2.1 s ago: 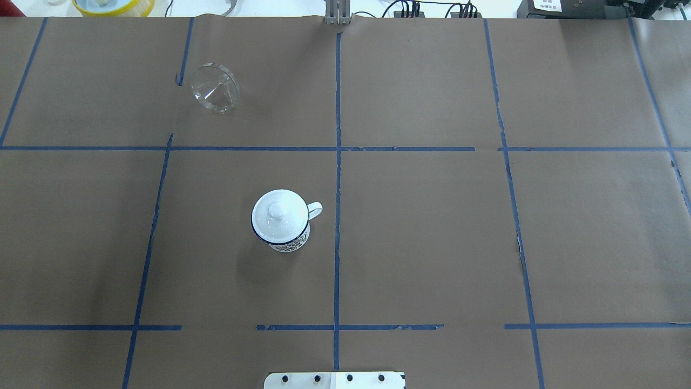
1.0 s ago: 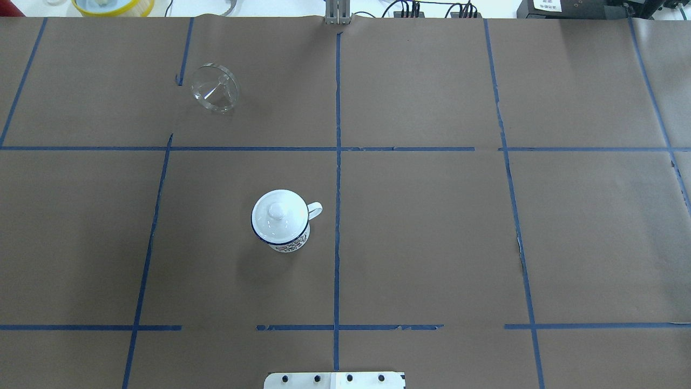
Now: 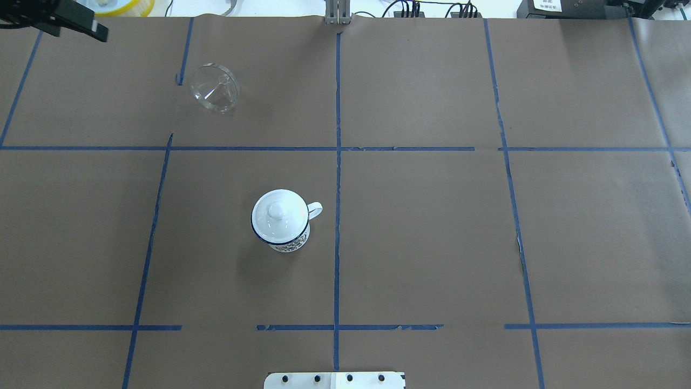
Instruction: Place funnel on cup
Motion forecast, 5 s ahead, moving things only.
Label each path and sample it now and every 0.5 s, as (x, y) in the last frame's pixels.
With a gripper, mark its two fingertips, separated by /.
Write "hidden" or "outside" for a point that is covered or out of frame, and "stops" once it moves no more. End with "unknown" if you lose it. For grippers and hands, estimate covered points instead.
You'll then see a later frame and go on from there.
white cup lid: (280, 216) (280, 216) (280, 216) (280, 216) (280, 216) (280, 216) (280, 216) (279, 216) (268, 208) (232, 201) (199, 206)
robot's left gripper: (73, 37)/(117, 41) (184, 131)/(230, 125) (226, 175)/(274, 167) (245, 195)/(291, 187) (253, 204)/(298, 195) (257, 207)/(302, 198) (257, 208)/(300, 200) (266, 209)/(288, 205) (265, 207)/(283, 205) (216, 186)/(235, 185) (184, 197)/(201, 198)

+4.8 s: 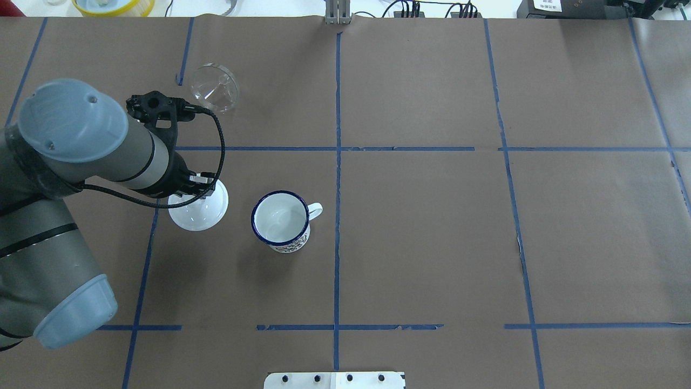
robot's left gripper: (188, 192)/(206, 193) (187, 199)/(202, 201) (188, 201)/(203, 202) (188, 203)/(203, 204) (185, 204)/(206, 206) (186, 187)/(229, 181) (211, 140)/(237, 107) (226, 105)/(234, 65) (213, 92)/(216, 54) (208, 79)/(210, 48) (214, 74)/(216, 45)

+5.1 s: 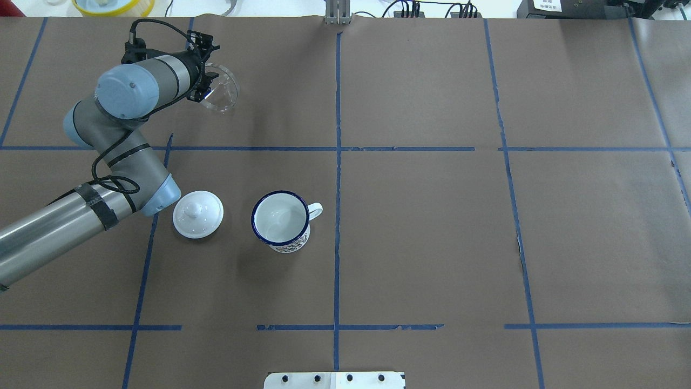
clear glass funnel: (217, 89) (222, 84) (227, 81) (232, 80) (234, 80) (235, 80) (236, 80) (236, 79) (237, 77) (245, 86) (252, 137)
robot's left gripper: (214, 74)/(216, 46) (218, 64)/(218, 54) (224, 38)/(224, 38) (221, 44)/(221, 38) (236, 57)/(229, 21) (236, 69)/(227, 34) (234, 69)/(226, 40) (231, 59)/(229, 50) (235, 50)/(235, 48) (253, 53)/(253, 51) (264, 101)/(265, 98)

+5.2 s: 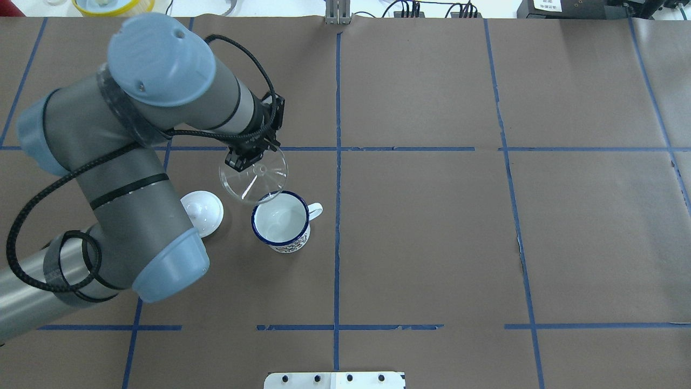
clear glass funnel: (254, 173) (263, 208) (269, 217) (272, 215) stops
robot's left gripper: (274, 145)/(275, 143) (289, 197)/(290, 196) (298, 204)/(300, 203) (298, 208)/(300, 207) (300, 206)/(301, 205) (298, 206)/(304, 203) (260, 192)/(303, 181) (134, 124)/(182, 126) outside outside outside

